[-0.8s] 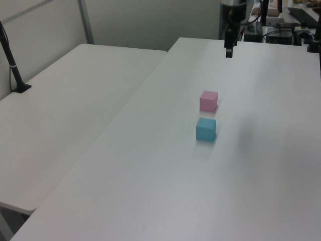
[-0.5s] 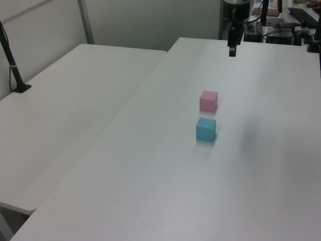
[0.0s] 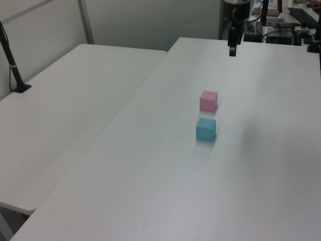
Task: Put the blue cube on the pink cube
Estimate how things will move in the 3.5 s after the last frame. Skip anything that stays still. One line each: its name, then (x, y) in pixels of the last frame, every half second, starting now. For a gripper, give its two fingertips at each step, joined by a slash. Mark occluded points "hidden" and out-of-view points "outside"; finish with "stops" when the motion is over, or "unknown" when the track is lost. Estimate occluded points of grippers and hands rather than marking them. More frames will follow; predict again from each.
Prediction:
blue cube: (206, 130) (206, 130) (206, 130) (205, 130) (206, 130) (206, 129) (207, 110) (208, 81)
gripper: (238, 45)/(233, 56) (230, 70)/(225, 81) (216, 109)/(210, 122) (213, 113)/(207, 126) (214, 112)/(208, 125) (212, 122)/(207, 134) (211, 107)/(209, 115) (214, 76)/(211, 82)

